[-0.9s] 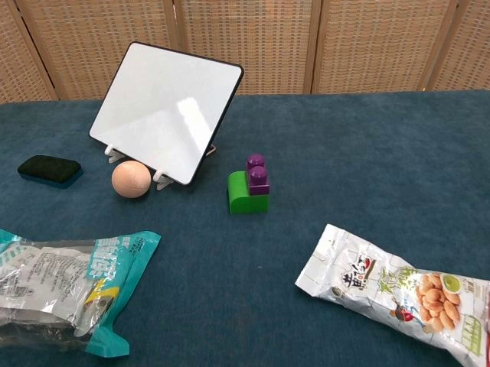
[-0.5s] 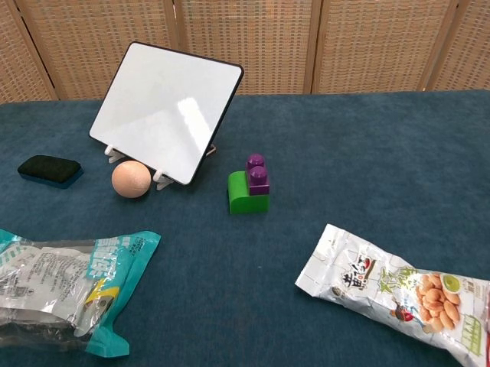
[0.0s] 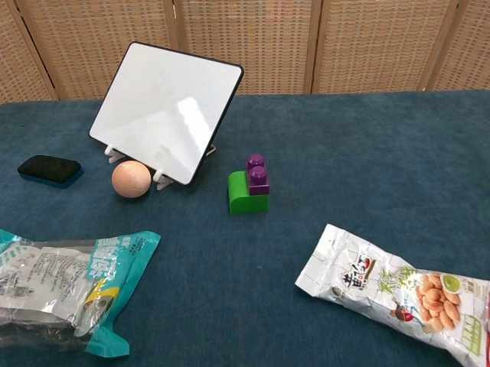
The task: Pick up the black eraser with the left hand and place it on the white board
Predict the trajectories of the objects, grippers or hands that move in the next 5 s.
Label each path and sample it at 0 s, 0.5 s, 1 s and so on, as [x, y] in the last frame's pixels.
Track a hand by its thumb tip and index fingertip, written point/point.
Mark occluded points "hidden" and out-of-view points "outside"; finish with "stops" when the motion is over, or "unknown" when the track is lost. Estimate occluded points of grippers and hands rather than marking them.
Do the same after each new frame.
black and blue eraser: [51, 171] [51, 171] [51, 171] [51, 167] [53, 148] [80, 97] [119, 75] [135, 87] [130, 97] [126, 105] [124, 108]
left robot hand: outside [17, 174]/[34, 138] [28, 181]/[45, 145] [40, 184]/[56, 149] [45, 164]/[56, 132] [78, 117]/[78, 82] [121, 97]/[114, 63] [137, 108]/[129, 78] [131, 115]/[123, 81] [126, 115]/[114, 69] [113, 97]/[99, 38]

